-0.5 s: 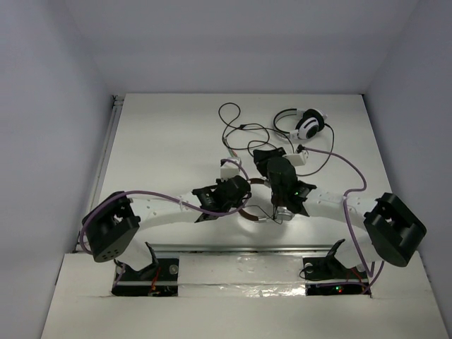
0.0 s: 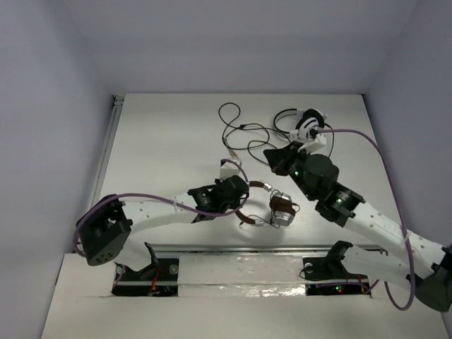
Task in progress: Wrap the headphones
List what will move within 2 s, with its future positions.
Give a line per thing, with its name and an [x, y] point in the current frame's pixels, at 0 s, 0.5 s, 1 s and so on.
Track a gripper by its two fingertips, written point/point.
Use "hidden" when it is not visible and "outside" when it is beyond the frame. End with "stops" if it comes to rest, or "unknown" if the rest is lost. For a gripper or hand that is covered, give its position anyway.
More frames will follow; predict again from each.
brown and silver headphones: [266, 205] [252, 194] [244, 185] [240, 182] [240, 182]
robot's left gripper: [236, 196]/[237, 196] [220, 186]/[222, 186] [212, 180]/[214, 180] [197, 175]/[214, 173] [174, 152]/[198, 149]
robot's right gripper: [266, 149]/[266, 149] [273, 173]/[273, 173] [269, 181]/[272, 181] [277, 174]/[291, 172] [343, 159]/[352, 162]

